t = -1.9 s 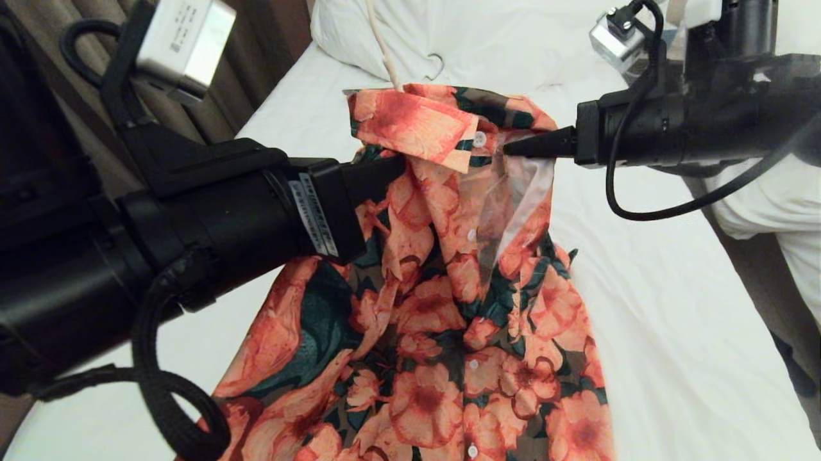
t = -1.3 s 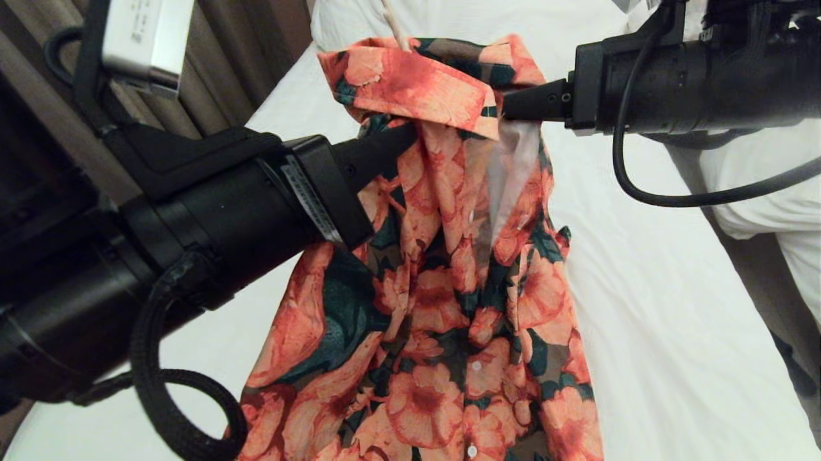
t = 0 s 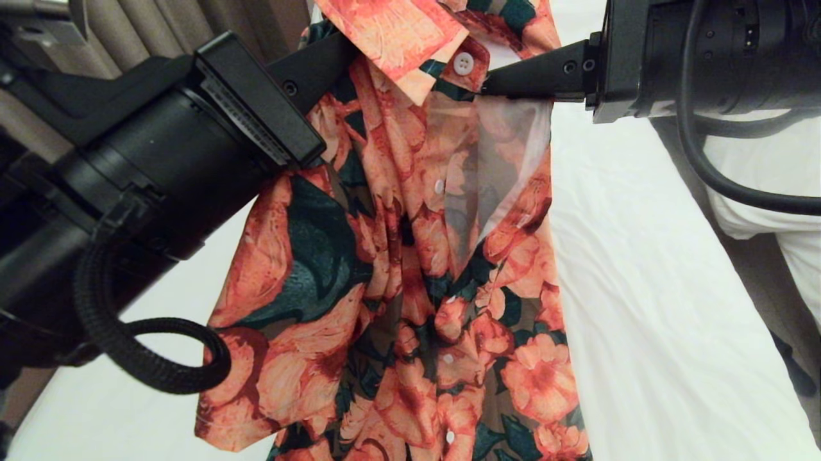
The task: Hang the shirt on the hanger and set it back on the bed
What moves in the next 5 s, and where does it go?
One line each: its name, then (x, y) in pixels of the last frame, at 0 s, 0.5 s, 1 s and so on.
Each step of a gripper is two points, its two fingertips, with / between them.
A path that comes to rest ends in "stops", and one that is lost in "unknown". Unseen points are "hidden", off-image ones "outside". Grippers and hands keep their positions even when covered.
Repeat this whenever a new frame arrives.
orange floral shirt: (413, 243) (415, 242) (420, 239) (419, 248) (413, 265) (413, 272) stops
cream hanger: (423, 45) (428, 45) (439, 49) (445, 109) (443, 184) stops
robot's left gripper: (357, 44)/(360, 43) (360, 47)/(362, 46) (360, 47)/(363, 45) (362, 47)/(364, 46) (371, 58)/(373, 57) (385, 73)/(387, 73) (385, 74)/(387, 73) (383, 70)/(385, 69) (378, 65)/(380, 64) stops
robot's right gripper: (463, 72)/(465, 74) (460, 80)/(476, 90) (467, 119)/(510, 136) (477, 123)/(528, 143) (478, 71)/(525, 123) (488, 106)/(542, 135) (461, 155)/(522, 167) (428, 154)/(497, 161) (440, 151)/(507, 158) (468, 160)/(534, 166) (435, 159)/(502, 160)

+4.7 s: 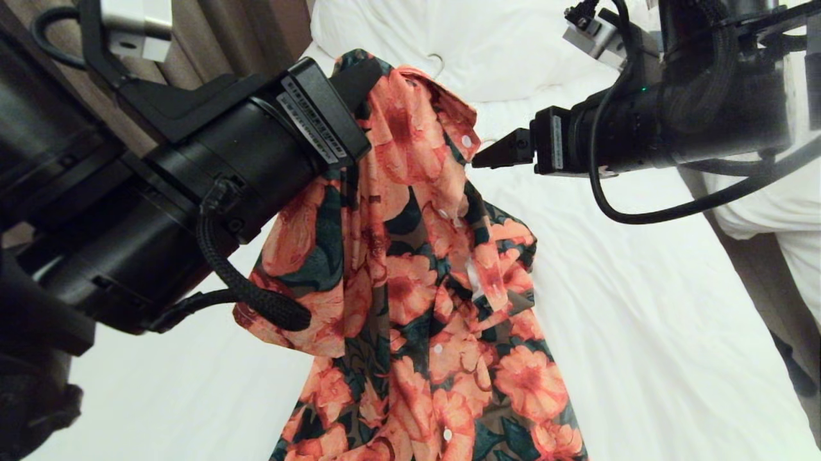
orange floral shirt: (410, 278) (408, 275) (414, 273) (421, 271) (427, 282) (432, 302) (439, 308) (444, 312) stops
cream hanger: (441, 190) (439, 187) (443, 179) (450, 168) (463, 149) (475, 145) (480, 140) (485, 135) (488, 134) (490, 135) (491, 142)
robot's left gripper: (377, 71)/(379, 70) (374, 66)/(376, 65) (374, 66)/(376, 65) (375, 67)/(377, 66) (395, 104)/(397, 104) (415, 158)/(417, 158) (427, 186)/(429, 186) (445, 228)/(447, 228) (442, 235)/(454, 241) (400, 205)/(453, 231) (335, 146)/(380, 157)
robot's right gripper: (461, 155)/(527, 162) (429, 159)/(497, 158) (447, 153)/(466, 152) (441, 130)/(442, 130) (455, 87)/(456, 87) (466, 61)/(467, 61) (470, 43)/(471, 43) (477, 26)/(478, 27) (480, 23)/(481, 23) (482, 26)/(483, 26) (480, 37)/(481, 37)

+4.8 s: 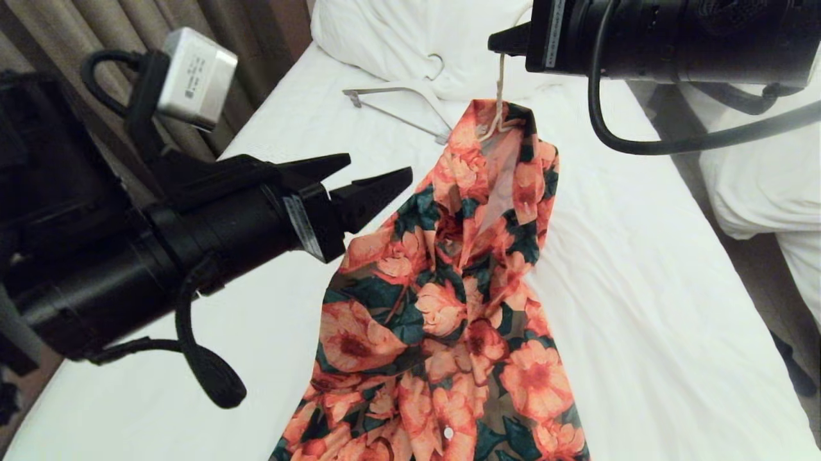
orange floral shirt: (446, 314) (449, 317) (449, 307) (466, 285) (482, 252) (491, 232) (502, 218) (505, 209) stops
cream hanger: (490, 138) (492, 146) (502, 140) (508, 121) (513, 94) (521, 83) (533, 72) (539, 69) stops
robot's left gripper: (348, 160)/(411, 179) (343, 141)/(346, 142) (325, 123)/(327, 123) (300, 100)/(302, 100) (298, 98)/(300, 98) (296, 85)/(297, 85) (322, 113)/(323, 113) (370, 164)/(371, 164) (395, 211)/(403, 212) (361, 209)/(402, 214) (359, 204)/(411, 209)
robot's right gripper: (480, 31)/(482, 31) (485, 46)/(486, 47) (491, 41)/(492, 41) (491, 13)/(493, 13) outside outside outside outside outside stops

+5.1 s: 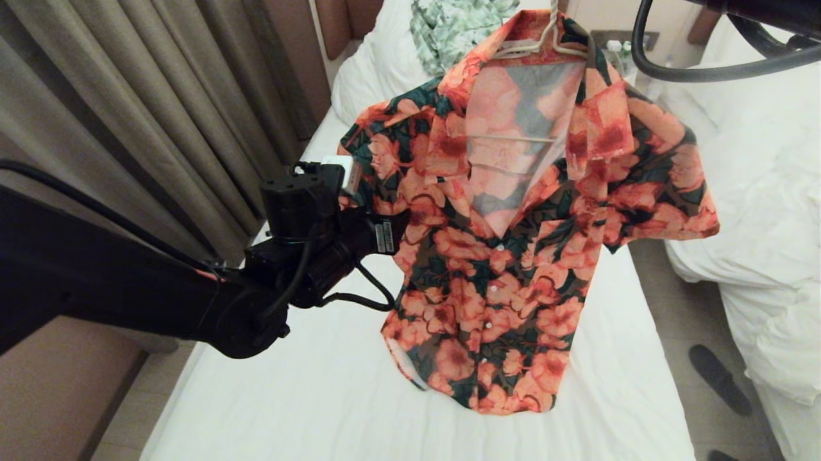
orange floral shirt: (511, 206) (509, 206) (508, 208) (505, 210) (500, 210) (496, 212) (490, 215) (483, 216) (476, 218) (484, 218) (477, 218)
cream hanger: (543, 68) (542, 68) (538, 71) (532, 73) (523, 76) (515, 80) (505, 83) (499, 85) (493, 87) stops
robot's left gripper: (365, 209)/(408, 213) (390, 207)/(391, 207) (405, 211)/(406, 211) (396, 195)/(434, 200) (388, 173)/(447, 176) (388, 165)/(444, 168) (424, 166)/(425, 166) (433, 128)/(434, 128) (445, 155)/(447, 156) (420, 146)/(438, 146) (354, 107)/(415, 101)

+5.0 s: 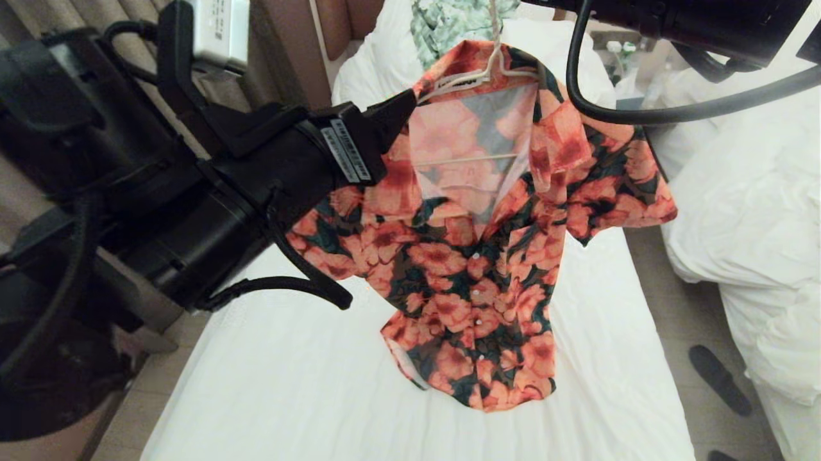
orange floral shirt: (477, 218) (477, 216) (494, 201) (513, 187) (529, 182) (529, 181) (530, 182) (526, 185) (507, 212) (489, 232) (484, 237)
cream hanger: (493, 90) (495, 88) (510, 70) (525, 52) (535, 42) (536, 42) (536, 42) (530, 50) (504, 90) (479, 119) (469, 125)
robot's left gripper: (354, 107)/(415, 101) (323, 97)/(393, 87) (293, 106)/(294, 106) (267, 116)/(268, 116) (268, 117)/(270, 117) (268, 119)/(270, 119) (268, 116)/(269, 116) (271, 113)/(272, 113) (354, 147)/(355, 147) (388, 179)/(416, 182) (371, 181)/(428, 186)
robot's right gripper: outside outside outside outside outside outside outside outside outside outside (424, 8)/(425, 8)

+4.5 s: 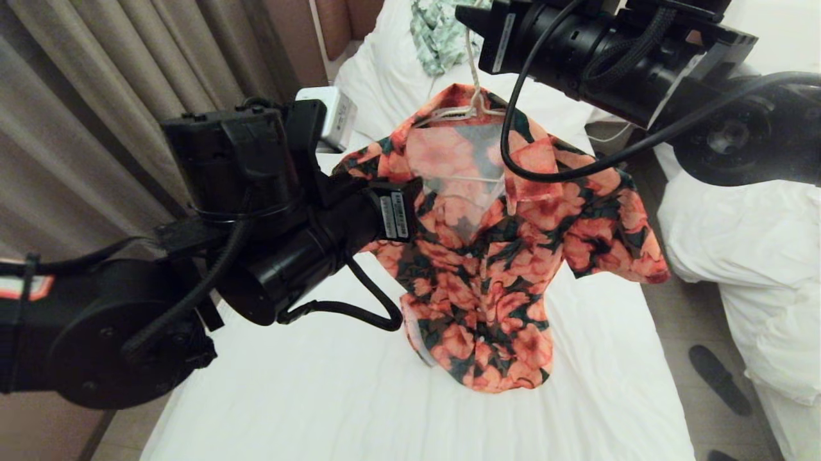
orange floral shirt: (488, 233) (483, 237) (479, 242) (475, 243) (466, 241) (447, 234) (439, 237) (427, 231) (416, 224) (418, 228) (450, 253)
cream hanger: (477, 120) (468, 125) (459, 130) (455, 131) (454, 130) (446, 130) (434, 138) (426, 139) (418, 140) (414, 145) (419, 155)
robot's left gripper: (387, 180)/(418, 183) (370, 181)/(428, 187) (344, 163)/(412, 173) (366, 165)/(387, 168) (353, 155)/(354, 155) (295, 174)/(296, 174) (284, 158)/(285, 158) (276, 146)/(278, 146) (241, 139)/(276, 138) (202, 123)/(261, 120) (210, 123)/(276, 120)
robot's right gripper: outside (422, 9)/(423, 9) (409, 18)/(410, 18) (412, 19)/(413, 19) (422, 11)/(423, 11) (433, 9)/(434, 9) (426, 41)/(427, 41) (424, 54)/(426, 54) (425, 58)/(426, 58) (420, 67)/(422, 67) (419, 70)/(420, 70)

